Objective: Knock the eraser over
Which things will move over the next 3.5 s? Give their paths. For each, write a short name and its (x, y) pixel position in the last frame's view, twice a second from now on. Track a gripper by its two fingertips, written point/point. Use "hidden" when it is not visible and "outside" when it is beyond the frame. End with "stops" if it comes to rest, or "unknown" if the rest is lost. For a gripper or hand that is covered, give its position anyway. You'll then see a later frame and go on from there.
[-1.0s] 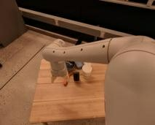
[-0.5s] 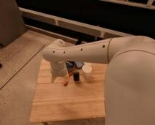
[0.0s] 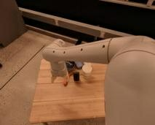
robot's right gripper: (54, 82)/(69, 81) (54, 82)/(69, 81) (55, 82)/(68, 81) (61, 82)/(63, 82) (68, 83)/(69, 83) (70, 83)/(71, 83) (73, 83)/(74, 83) (75, 80)/(76, 80)

